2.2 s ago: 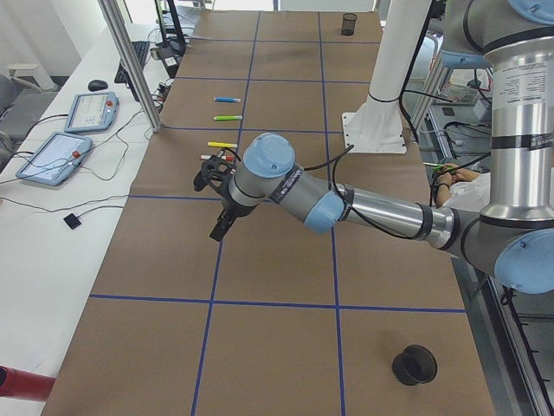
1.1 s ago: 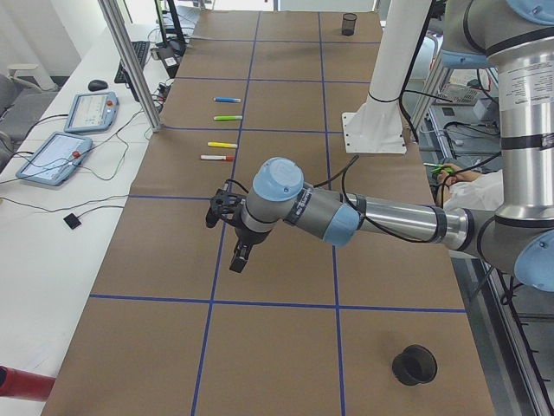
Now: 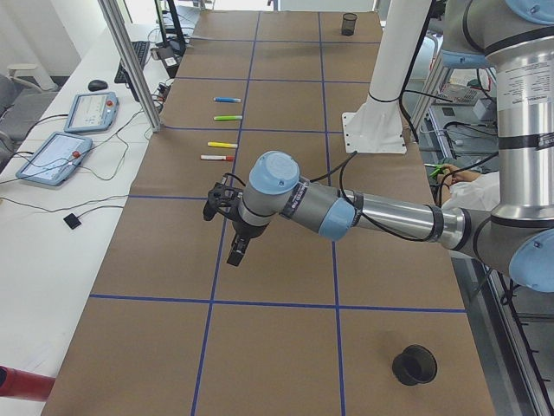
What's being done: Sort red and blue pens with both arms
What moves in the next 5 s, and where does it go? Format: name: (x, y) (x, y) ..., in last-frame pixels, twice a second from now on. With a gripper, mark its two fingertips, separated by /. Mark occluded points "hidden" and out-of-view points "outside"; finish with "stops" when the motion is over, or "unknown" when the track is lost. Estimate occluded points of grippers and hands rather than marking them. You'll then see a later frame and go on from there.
robot's left gripper: (231, 260)/(242, 231) (232, 237)/(242, 209) (224, 194)/(234, 171) (219, 177)/(226, 157) (211, 166)/(218, 149) (208, 161)/(214, 146) (204, 163)/(210, 149) (205, 163)/(209, 151) (205, 164)/(209, 154) (206, 164)/(209, 156) (207, 162)/(208, 159)

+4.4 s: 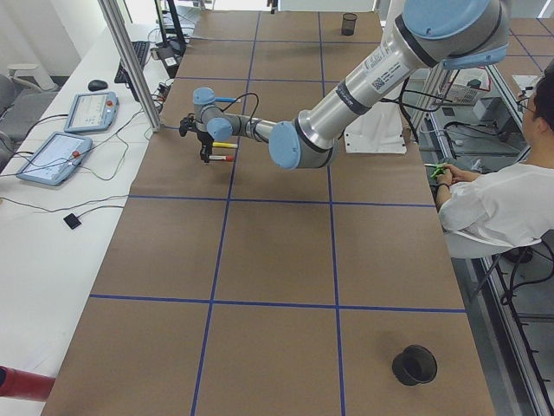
red-capped white pen: (216, 158) (216, 151) (215, 145) (215, 139) (215, 152) (216, 165) hidden hidden hidden (331, 330) (358, 339)
robot's left gripper: (206, 163)/(209, 155) (207, 162)/(209, 158) (206, 158)/(207, 155) (204, 142)/(205, 139) (205, 146)/(206, 143) (204, 170)/(205, 167) (210, 223)/(210, 218) (224, 260)/(225, 254) (273, 304)/(272, 298) (329, 337)/(327, 329) (372, 355)/(369, 348)

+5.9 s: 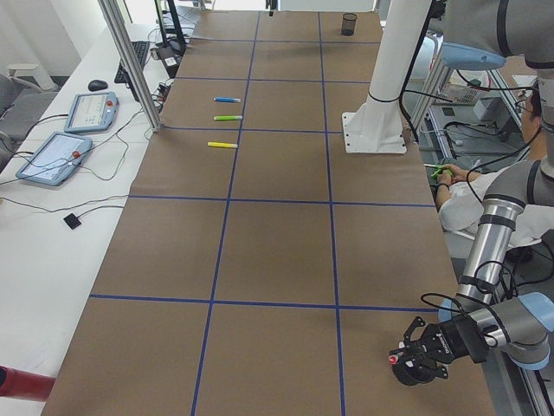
red-capped white pen: (404, 355) (408, 356) (412, 359) (415, 362) (419, 364) (423, 367) (428, 369) (430, 371) (423, 369) (417, 368) (411, 367)
robot's left gripper: (392, 363)/(389, 355) (398, 363)/(394, 356) (403, 369)/(399, 362) (406, 371)/(402, 364) (413, 375)/(408, 368) (420, 381)/(415, 374) (428, 381)/(423, 374) (430, 382)/(424, 375) (435, 393)/(417, 372) (424, 398)/(400, 365) (389, 411)/(362, 366)

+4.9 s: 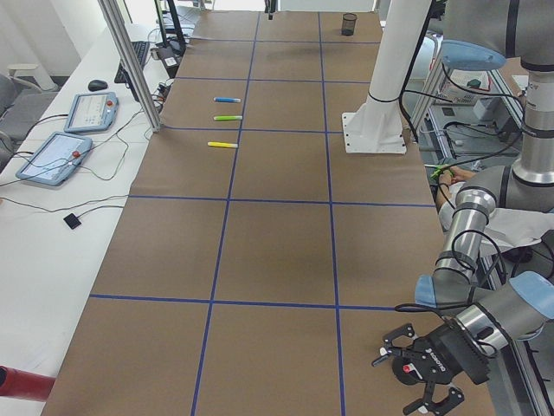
blue pen: (227, 100) (227, 100) (227, 100) (227, 100) (227, 100) (227, 100) (227, 99) (226, 98) (226, 97) (228, 87) (235, 68)
robot's left gripper: (403, 412)/(374, 369) (311, 383)/(296, 339) (223, 308)/(224, 272) (205, 264)/(211, 235) (208, 245)/(215, 218) (209, 242)/(217, 217) (210, 243)/(217, 218) (210, 245)/(218, 219) stops
robot's right gripper: (269, 21)/(265, 15) (266, 25)/(263, 19) (257, 37)/(256, 30) (238, 65)/(240, 58) (223, 88)/(227, 79) (215, 99)/(220, 90) (218, 103)/(222, 95) (219, 103)/(222, 98) (220, 101)/(221, 100) (218, 91)/(218, 90) (227, 70)/(228, 69)

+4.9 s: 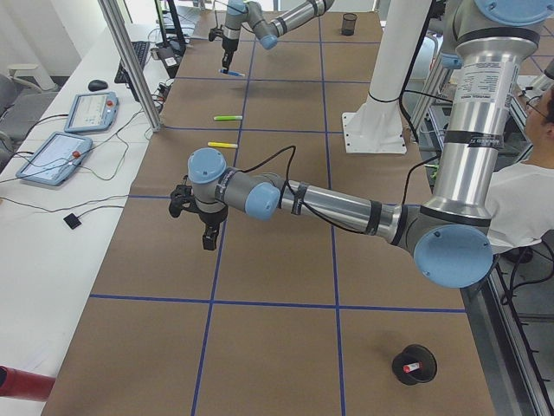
blue pen: (232, 73) (249, 47) (270, 30) (293, 14) (311, 1) hidden hidden (341, 3) (342, 9) (344, 15) (345, 17)
robot's right gripper: (224, 74)/(225, 73) (240, 50)/(241, 49) (264, 23)/(264, 22) (287, 5)/(288, 4) outside outside outside outside (336, 3)/(337, 2) (337, 7)/(337, 6) (337, 9)/(338, 8)

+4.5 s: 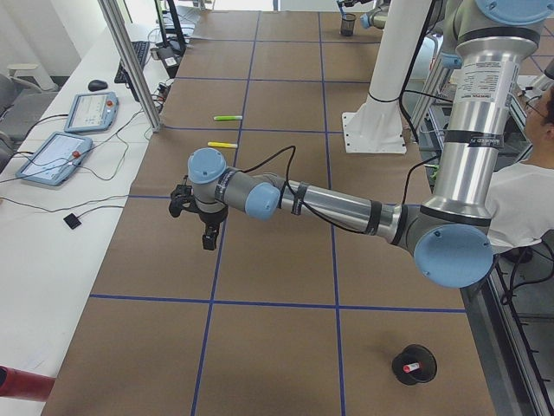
robot's left gripper: (212, 247)/(220, 221) (213, 247)/(220, 221) (212, 246)/(219, 220) (211, 245)/(218, 219) (211, 245)/(218, 219) (211, 245)/(218, 219) (209, 245)/(217, 219) (198, 256)/(209, 231) (197, 269)/(206, 244) (199, 272)/(206, 244) (199, 274)/(205, 245)
robot's right gripper: (337, 7)/(337, 6) (337, 9)/(338, 8) (338, 11)/(338, 10) (338, 12)/(341, 7) outside outside outside (252, 5)/outside (250, 17)/(249, 10) (256, 23)/(256, 16) (258, 23)/(258, 16)

